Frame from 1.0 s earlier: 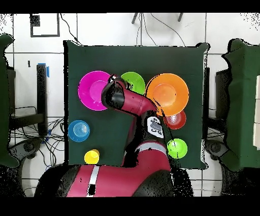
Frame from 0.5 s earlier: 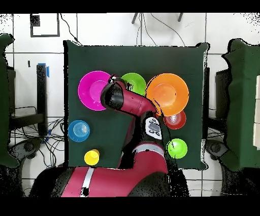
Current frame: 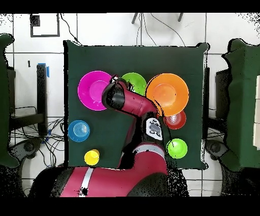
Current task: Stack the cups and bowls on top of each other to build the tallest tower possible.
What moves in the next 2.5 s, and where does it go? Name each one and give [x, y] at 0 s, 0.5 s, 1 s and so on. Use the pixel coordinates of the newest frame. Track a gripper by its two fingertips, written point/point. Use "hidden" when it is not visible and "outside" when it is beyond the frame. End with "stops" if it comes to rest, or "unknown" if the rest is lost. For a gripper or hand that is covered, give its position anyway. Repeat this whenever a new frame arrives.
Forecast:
gripper: [122, 77]/[128, 81] [123, 75]/[130, 79] [124, 73]/[131, 77] [124, 74]/[131, 78] [121, 73]/[128, 77] [117, 69]/[124, 74]

